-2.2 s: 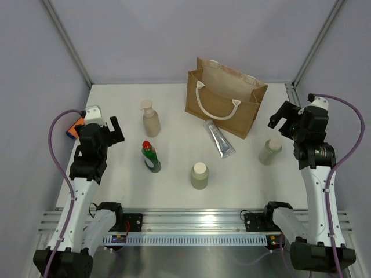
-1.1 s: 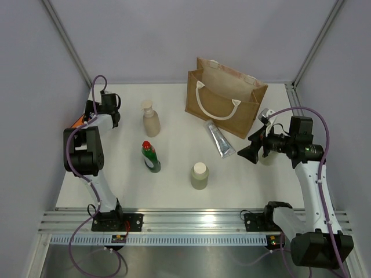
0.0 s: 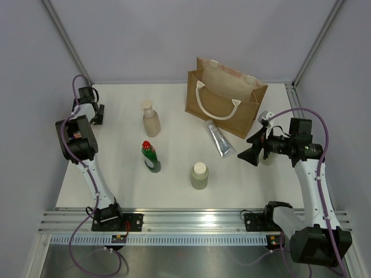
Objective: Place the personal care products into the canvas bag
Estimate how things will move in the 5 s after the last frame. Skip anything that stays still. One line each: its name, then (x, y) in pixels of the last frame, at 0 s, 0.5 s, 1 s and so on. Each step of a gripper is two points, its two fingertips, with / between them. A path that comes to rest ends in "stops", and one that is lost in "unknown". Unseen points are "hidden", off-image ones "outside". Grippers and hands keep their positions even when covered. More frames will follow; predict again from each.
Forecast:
orange bottle with blue ends: (79, 126) (89, 124) (109, 124) (117, 124) (116, 121) (147, 99) (187, 77) (221, 78) (226, 84) (233, 99) (230, 103)
robot's left gripper: (76, 121)/(94, 124) (83, 125)/(95, 127) (103, 131)/(115, 131) (118, 133)/(127, 131) (119, 133)/(126, 127) (118, 105)/(126, 98) (198, 75)/(204, 68) (221, 83)/(228, 75) (223, 90)/(232, 82) (223, 88)/(234, 79) (208, 83)/(226, 79)
robot's right gripper: (238, 155)/(247, 141) (239, 155)/(248, 140) (241, 155)/(250, 140) (242, 155)/(252, 140) stops

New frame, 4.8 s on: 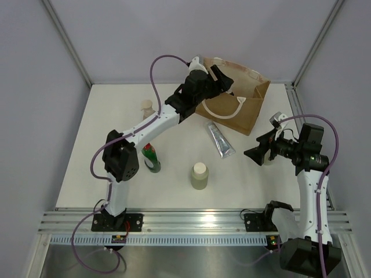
silver tube: (220, 140) (220, 140) (220, 140) (220, 140) (220, 147) (213, 123) (231, 67) hidden hidden hidden hidden
robot's left gripper: (219, 86)/(232, 80) (163, 94)/(184, 99) (133, 140)/(153, 147) (126, 146)/(145, 151) (127, 147)/(146, 152) (127, 149)/(146, 153) (126, 153)/(146, 155) (125, 162)/(144, 159) (137, 166)/(156, 162) (143, 155)/(161, 151) (149, 153)/(157, 152)
robot's right gripper: (244, 152)/(256, 139) (225, 153)/(239, 140) (208, 140)/(223, 131) (209, 142)/(223, 133) (215, 147)/(218, 144) (210, 131)/(212, 127) (232, 57)/(236, 54) (222, 97)/(233, 86) (224, 98)/(236, 82) (224, 142)/(230, 124) (225, 149)/(229, 130)

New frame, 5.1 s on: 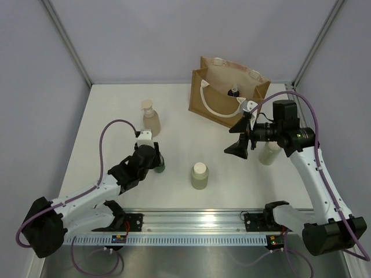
green dish soap bottle with red cap: (155, 158) (174, 144) (194, 136) (198, 133) (201, 131) (218, 103) (236, 66) (227, 90) hidden hidden hidden
robot's left gripper: (152, 152)/(159, 152) (171, 138)/(178, 141) (195, 131)/(199, 136) (200, 128)/(204, 133) (192, 114)/(201, 127) (170, 109)/(187, 121) (162, 144)/(177, 155) (177, 166)/(189, 180) (183, 170)/(196, 186) (190, 169)/(203, 185) (197, 166)/(208, 177)
robot's right gripper: (224, 150)/(229, 131) (204, 145)/(208, 129) (199, 144)/(197, 128) (199, 150)/(195, 140) (199, 149)/(197, 142) (215, 116)/(217, 110) (232, 74)/(240, 69) (233, 105)/(239, 99) (230, 96)/(240, 85) (229, 132)/(236, 113) (228, 162)/(234, 144)

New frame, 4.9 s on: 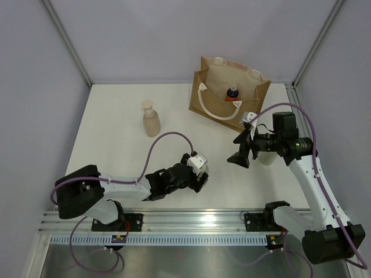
pale green bottle with white cap: (199, 175) (198, 163) (203, 150) (211, 145) (210, 141) (208, 138) (210, 133) (221, 87) (223, 73) (224, 97) (226, 103)
robot's left gripper: (196, 166)/(207, 178) (195, 161)/(206, 168) (201, 141)/(210, 139) (208, 142)/(215, 138) (210, 139)/(216, 133) (204, 133)/(210, 126) (195, 126)/(203, 119) (164, 110)/(180, 111) (134, 133)/(154, 134) (137, 135)/(156, 135) (138, 122)/(157, 123)
robot's right gripper: (228, 159)/(233, 142) (228, 164)/(235, 147) (210, 154)/(222, 142) (204, 149)/(217, 136) (207, 150)/(215, 139) (206, 151)/(213, 138) (209, 150)/(215, 138) (216, 110)/(225, 99) (219, 89)/(230, 82) (222, 101)/(236, 93) (225, 94)/(239, 81)

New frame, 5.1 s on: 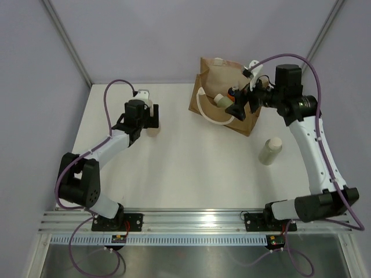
beige pump bottle: (151, 119) (152, 116) (163, 119) (181, 138) (192, 148) (189, 149) (187, 147) (190, 149) (197, 151) (197, 141) (200, 127)
robot's left gripper: (138, 118)/(156, 119) (146, 114)/(157, 115) (158, 115)/(167, 118) (175, 133)/(181, 133) (187, 134)/(187, 134) (174, 136)/(177, 136) (130, 134)/(149, 132) (121, 139)/(141, 138) (128, 142)/(146, 141) (136, 143)/(152, 141) (142, 146)/(158, 145)
robot's right gripper: (226, 110)/(237, 94) (223, 145)/(228, 127) (220, 151)/(224, 134) (204, 160)/(212, 146) (187, 153)/(200, 144) (182, 151)/(196, 141) (180, 153)/(192, 141) (186, 157)/(194, 143) (194, 158)/(201, 147) (190, 147)/(195, 138) (187, 135)/(191, 126)

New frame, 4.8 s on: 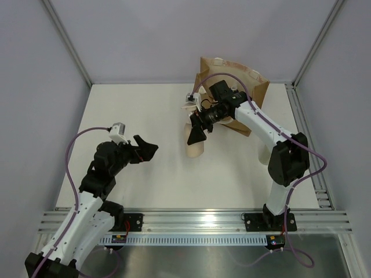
orange bottle with blue ends: (232, 99) hidden hidden hidden (223, 90) stops
beige pump bottle: (194, 134) (212, 113) (230, 93) hidden hidden hidden hidden hidden hidden hidden hidden
pale green bottle with white cap: (270, 151) (270, 151) (270, 151) (270, 151) (270, 151) (270, 151) (270, 151) (269, 152) (264, 151) (252, 120) (240, 81)
robot's left gripper: (142, 148)/(157, 146) (144, 146)/(158, 145) (142, 146)/(158, 146) (141, 144)/(158, 145) (141, 145)/(158, 147) (143, 146)/(159, 150) (145, 152)/(160, 157) (145, 152)/(160, 157) stops
robot's right gripper: (188, 143)/(192, 134) (202, 87)/(209, 78) (227, 93)/(242, 86) (226, 86)/(242, 75) (242, 105)/(258, 93) (264, 150)/(284, 143) (265, 149)/(285, 147) (263, 148)/(279, 147) (259, 148)/(274, 148) (254, 119)/(267, 117) (235, 73)/(248, 69)

